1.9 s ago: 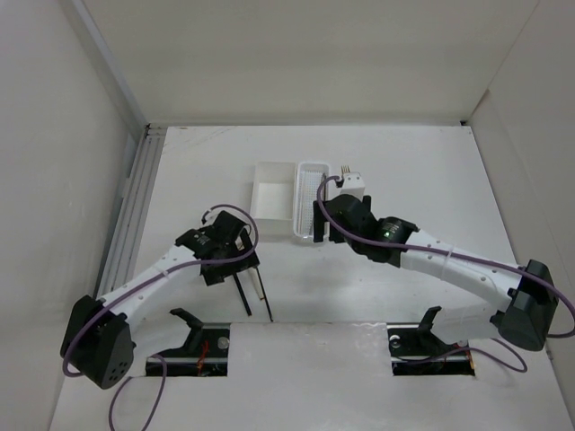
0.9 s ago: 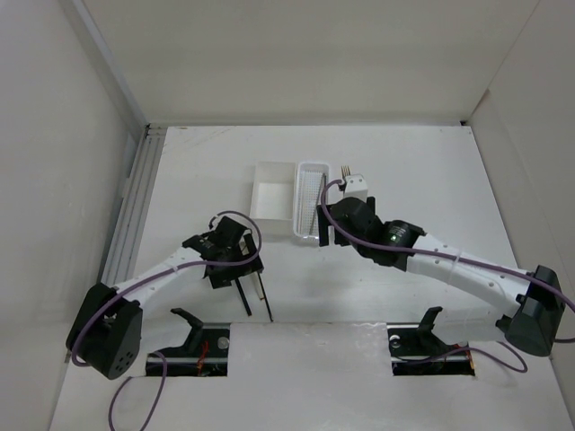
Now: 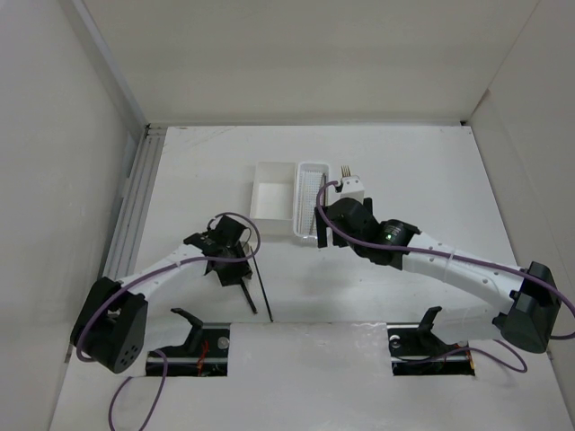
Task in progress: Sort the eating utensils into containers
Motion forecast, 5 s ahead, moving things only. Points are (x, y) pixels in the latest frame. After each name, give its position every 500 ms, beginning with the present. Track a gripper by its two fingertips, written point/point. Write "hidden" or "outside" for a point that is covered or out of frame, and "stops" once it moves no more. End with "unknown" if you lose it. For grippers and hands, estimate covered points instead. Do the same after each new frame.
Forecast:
robot's left gripper: (239, 281)/(249, 276) (237, 277)/(244, 274) (235, 280)/(244, 276) (238, 276)/(248, 272) (244, 281)/(250, 279) (239, 264)/(254, 260) (187, 216)/(204, 209) (164, 212)/(183, 204) stops
robot's right gripper: (320, 231)/(351, 225) (320, 231)/(350, 225) (320, 230)/(351, 224) (320, 230)/(351, 224) (318, 233)/(347, 227) (294, 277)/(317, 260) (251, 294)/(260, 284) (239, 293)/(247, 284) (240, 291)/(249, 283) (237, 289)/(244, 281) (240, 280)/(248, 272)

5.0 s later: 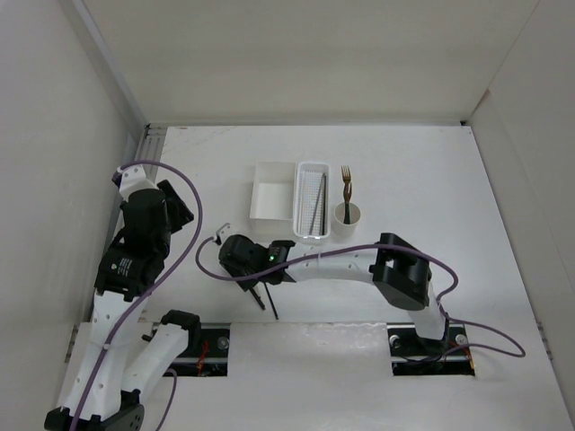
black spoon: (245, 283) (245, 283) (238, 274) (256, 183) (252, 176) (253, 173) (254, 174) (261, 178) (271, 197) stops
black chopstick: (264, 283) (264, 283) (273, 279) stops
robot's left gripper: (163, 211)/(182, 202) (162, 211)/(181, 202) (170, 200)/(196, 196) (246, 213)/(260, 236) (265, 191)/(268, 199) (267, 189)/(268, 190) (263, 189)/(265, 189) (269, 189)/(271, 189) (262, 190)/(277, 189) (233, 157)/(251, 158) (183, 195)/(207, 193)
robot's right gripper: (240, 280)/(248, 272) (241, 286)/(248, 279) (238, 275)/(238, 274) (258, 175)/(259, 175) (248, 176)/(249, 176) (241, 181)/(265, 167) (279, 179)/(311, 172) (288, 186)/(321, 177) (290, 188)/(324, 178) (281, 228)/(299, 217) (256, 272)/(273, 259)

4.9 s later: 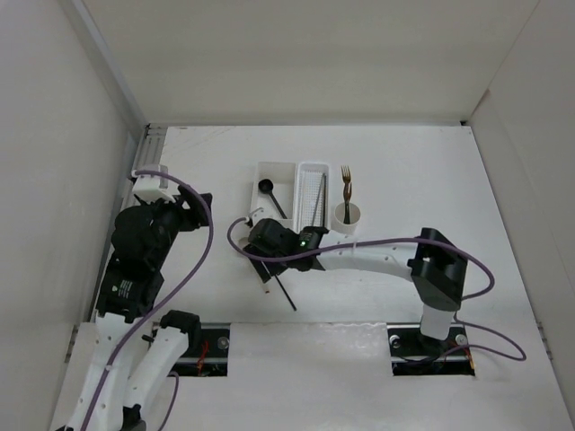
beige spoon: (253, 265) (252, 266) (248, 267) (248, 267) (248, 267) (244, 262) (239, 255) (247, 170) (270, 187) (280, 197) (281, 198)
robot's left gripper: (186, 194)/(210, 193) (178, 199)/(203, 197) (178, 200)/(204, 197) (177, 201)/(203, 198) (173, 203)/(200, 198) (172, 204)/(198, 199) (171, 204)/(197, 199) (147, 186)/(176, 177) (153, 189)/(181, 181) (156, 190)/(184, 183) (157, 191)/(184, 185)
robot's right gripper: (260, 272)/(278, 258) (247, 273)/(260, 264) (250, 267)/(250, 267) (235, 248)/(235, 248) (230, 265)/(249, 252) (243, 270)/(249, 265) (244, 265)/(245, 265) (243, 173)/(244, 173) (267, 177)/(271, 177) (257, 172)/(280, 167) (251, 265)/(270, 249)

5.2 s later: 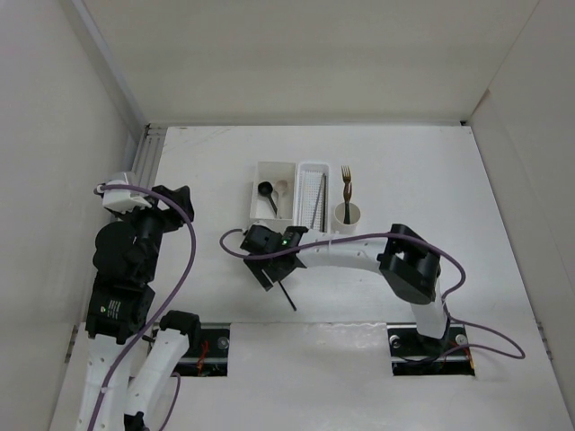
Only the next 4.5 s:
black chopstick: (277, 277) (276, 277) (271, 275) (279, 211) (305, 170) (305, 193) (305, 203) stops
robot's left gripper: (159, 192)/(186, 185) (159, 194)/(187, 187) (160, 195)/(188, 189) (162, 197)/(190, 190) (163, 198)/(190, 191) (164, 198)/(191, 191) (165, 198)/(192, 191) (163, 198)/(191, 190) (151, 197)/(181, 189) (142, 198)/(174, 189)
robot's right gripper: (268, 283)/(287, 268) (276, 280)/(276, 280) (272, 276)/(272, 276) (256, 209)/(256, 209) (306, 176)/(306, 176) (309, 196)/(309, 196) (305, 197)/(320, 197) (338, 132)/(371, 136) (452, 163)/(486, 180) (457, 180)/(493, 195)

